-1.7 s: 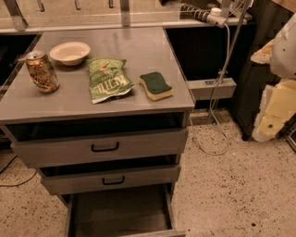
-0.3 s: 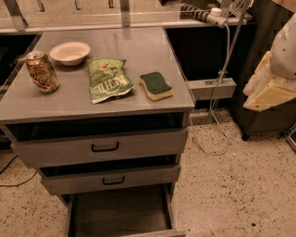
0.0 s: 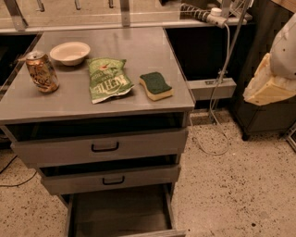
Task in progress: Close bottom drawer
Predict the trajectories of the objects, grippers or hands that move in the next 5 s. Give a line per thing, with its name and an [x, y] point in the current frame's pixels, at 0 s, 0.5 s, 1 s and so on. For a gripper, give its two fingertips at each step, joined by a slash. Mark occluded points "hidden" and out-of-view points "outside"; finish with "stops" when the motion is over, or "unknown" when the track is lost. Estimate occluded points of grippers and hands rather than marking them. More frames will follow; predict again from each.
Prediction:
robot gripper with yellow fingers: [245, 93]/[246, 100] [245, 94]/[246, 101] [243, 100]/[244, 107] [229, 133]/[231, 140] [224, 144]/[226, 151] [214, 168]/[216, 175] [208, 184]/[210, 191] [202, 198]/[203, 204] [191, 214]/[192, 219] [186, 221]/[188, 225] [180, 227]/[182, 231]

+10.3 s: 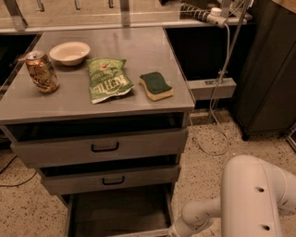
gray wooden drawer with black handle: [120, 214] [119, 211] [119, 210] [119, 210] [119, 210] [119, 210] [119, 210] [119, 210] [119, 208] [118, 205] [118, 202]
robot gripper with yellow fingers: outside outside outside outside [162, 235]/[164, 235] [158, 235]/[160, 235] [156, 232]/[158, 235] [156, 232]/[158, 235] [155, 232]/[156, 235] [154, 233]/[154, 235] [154, 233]/[152, 235]

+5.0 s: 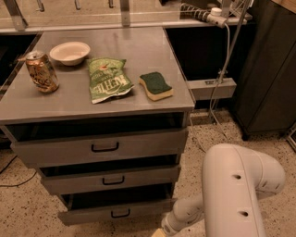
gray wooden drawer with black handle: [118, 202] [118, 201] [118, 200] [118, 199] [118, 199] [117, 198] [117, 197] stops
robot gripper with yellow fingers: [154, 233]/[152, 235] [154, 233]/[152, 235] [155, 232]/[155, 235] [156, 230]/[157, 233] [154, 225]/[156, 229] [153, 220]/[155, 224] [153, 216]/[155, 219] [154, 212]/[156, 216] [155, 207]/[158, 211] [156, 202]/[158, 206] [157, 199]/[159, 202]

